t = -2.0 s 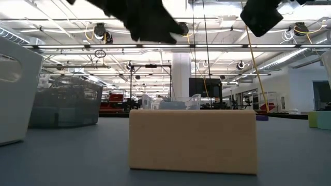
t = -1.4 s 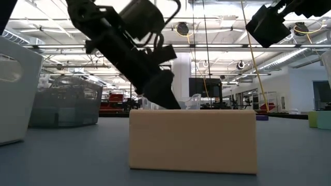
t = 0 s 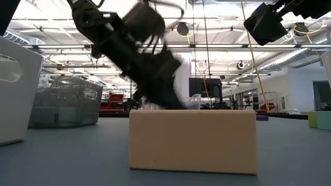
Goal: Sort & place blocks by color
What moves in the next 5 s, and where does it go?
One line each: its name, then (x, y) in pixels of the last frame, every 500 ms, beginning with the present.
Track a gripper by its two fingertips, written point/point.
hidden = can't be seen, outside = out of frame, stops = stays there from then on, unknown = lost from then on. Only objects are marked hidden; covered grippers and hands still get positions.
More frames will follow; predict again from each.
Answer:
robot's left gripper: (178, 112)/(182, 110) (176, 10)/(180, 5) outside outside outside outside outside outside outside (143, 13)/outside (151, 18)/outside
robot's right gripper: outside/(256, 27) (253, 10)/(231, 32) (228, 13)/(219, 30) (229, 11)/(219, 29) (229, 14)/(218, 29) (232, 37)/(222, 48) (231, 49)/(225, 58) (246, 79)/(252, 78) (251, 106)/(262, 104) (254, 118)/(264, 116) (257, 123)/(259, 122)

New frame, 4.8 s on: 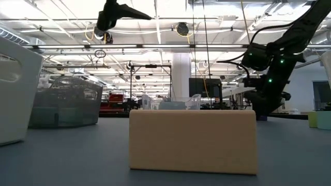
purple block: (261, 118) (260, 110) (212, 53) (210, 11) (207, 6) (204, 9) (203, 10) hidden hidden hidden hidden
robot's left gripper: (151, 17)/outside (151, 20)/outside (167, 29)/(179, 10) (191, 6)/outside outside outside outside outside outside outside outside
robot's right gripper: (255, 123)/(261, 122) (252, 111)/(254, 111) (216, 54)/(217, 57) (218, 5)/(216, 10) (209, 2)/(206, 7) (203, 2)/(201, 7) (211, 8)/(204, 21) (234, 46)/(227, 58) (240, 56)/(234, 66) (231, 37)/(225, 49) (231, 36)/(224, 48)

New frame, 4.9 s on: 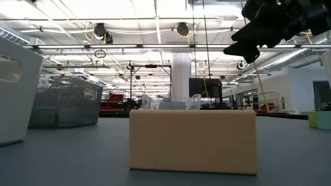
lime green block: (318, 119) (318, 119) (318, 119) (318, 119) (318, 119) (318, 119) (315, 119) hidden hidden hidden (270, 18)
robot's left gripper: outside outside outside outside (135, 1)/outside (137, 9)/outside (137, 9)/outside (138, 10)/outside (141, 11)/outside (146, 18)/(150, 7) (147, 16)/(151, 5)
robot's right gripper: (231, 36)/(224, 48) (231, 32)/(224, 45) (249, 56)/(242, 62) (286, 93)/(283, 95) (297, 92)/(297, 97) (320, 110)/(319, 112) (323, 121)/(322, 121) (291, 101)/(291, 101) (207, 9)/(207, 9) outside (251, 7)/(251, 7)

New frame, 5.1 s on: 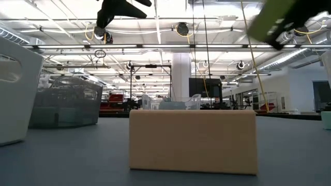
teal block: (328, 120) (328, 120) (328, 120) (328, 120) (328, 120) (328, 120) (327, 120) (291, 96) (232, 57) hidden hidden
white plastic bin: (328, 72) (326, 78) (325, 83) stops
robot's left gripper: (147, 16)/(151, 5) (145, 19)/(149, 9) (145, 19)/(149, 9) (145, 19)/(149, 9) (145, 19)/(149, 9) (145, 19)/(149, 9) (145, 19)/(149, 9) (145, 19)/(149, 9) (145, 19)/(149, 9) (151, 10)/outside (168, 11)/outside
robot's right gripper: outside outside outside outside (318, 73)/(306, 88) (323, 98)/(311, 107) outside/(326, 120) (327, 126)/(322, 126) (237, 73)/(235, 77) outside outside

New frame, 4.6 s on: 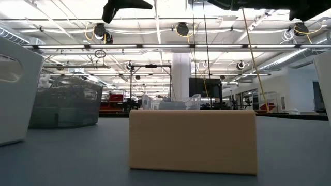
teal block: hidden hidden hidden hidden hidden (189, 5) (113, 46) (69, 85) (69, 116) stops
robot's left gripper: (152, 7)/outside (174, 11)/outside (190, 3)/outside outside outside (190, 8)/outside (120, 52)/(127, 44) (63, 70)/(74, 67) (63, 68)/(78, 62) (72, 62)/(86, 54) (74, 60)/(88, 51)
robot's right gripper: outside outside outside outside outside (206, 34)/(201, 45) (221, 24)/(209, 44) (213, 42)/(202, 59) (201, 23)/(185, 41) (218, 79)/(191, 85) (189, 19)/(172, 43)

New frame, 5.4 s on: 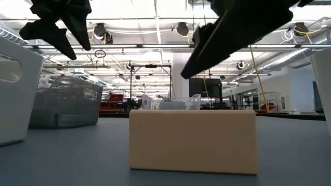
yellow block: hidden hidden hidden (246, 144) (246, 144) hidden hidden (170, 21) hidden (195, 23) hidden
robot's left gripper: (75, 60)/(89, 51) (76, 60)/(89, 50) (77, 59)/(89, 50) (77, 59)/(89, 50) (77, 60)/(89, 50) (77, 59)/(90, 50) (77, 59)/(90, 50) (102, 46)/(113, 33) (134, 8)/outside stops
robot's right gripper: (196, 57)/(183, 71) (199, 108)/(194, 117) (208, 121)/(200, 128) (217, 102)/(205, 115) (228, 121)/(212, 129) (217, 146)/(210, 142) (190, 102)/(188, 102) (165, 10)/(167, 9) (166, 8)/(168, 6) (206, 33)/(205, 33) outside

